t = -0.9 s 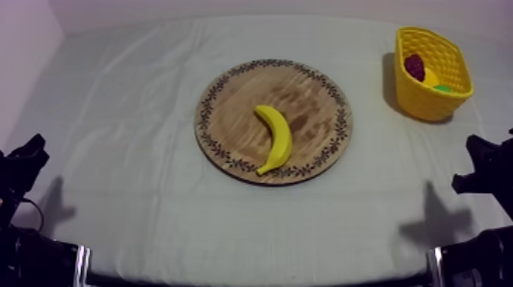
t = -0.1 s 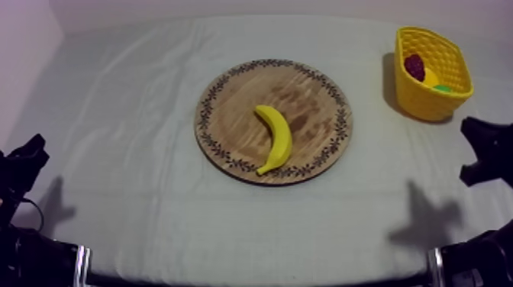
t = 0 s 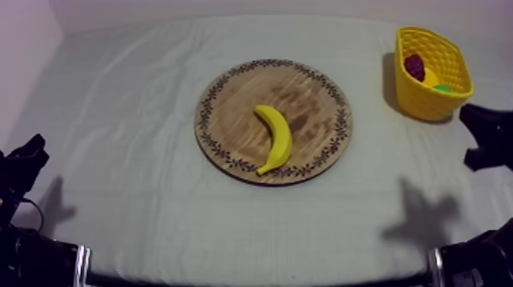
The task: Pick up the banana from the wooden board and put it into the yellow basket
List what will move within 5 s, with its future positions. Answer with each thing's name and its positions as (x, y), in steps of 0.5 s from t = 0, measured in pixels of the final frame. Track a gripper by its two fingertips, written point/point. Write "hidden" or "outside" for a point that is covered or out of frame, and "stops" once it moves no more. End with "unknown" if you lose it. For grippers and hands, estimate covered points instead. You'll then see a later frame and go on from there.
yellow banana: (279, 139) (279, 139) (279, 139) (279, 139) (279, 139) (279, 139) (279, 139) (279, 139) (282, 140) (316, 98) (373, 60)
robot's right gripper: (469, 118)/(471, 117) (420, 38)/(423, 38) (310, 25)/(316, 23) (306, 90)/(312, 87) (286, 106)/(333, 74) (287, 116)/(336, 84) (284, 136)/(329, 108) (272, 151)/(313, 120) (276, 140)/(295, 124) (302, 111)/(319, 98) (391, 38)/(409, 31)

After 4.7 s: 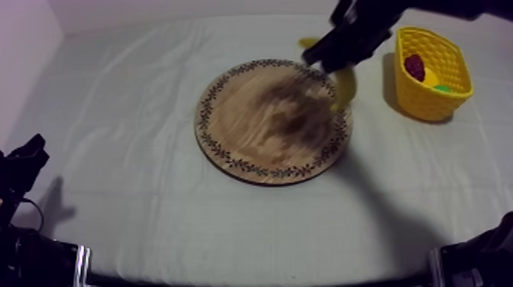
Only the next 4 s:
yellow banana: (337, 71) (397, 53) (443, 43) (435, 64) (434, 74) stops
robot's right gripper: (335, 71)/(353, 61) (421, 33)/(438, 28) (438, 45)/(455, 42) (431, 67)/(448, 64) (441, 70)/(453, 68) (461, 96)/(462, 96) (469, 147)/(470, 147) (472, 159)/(472, 159) (477, 150)/(477, 150)

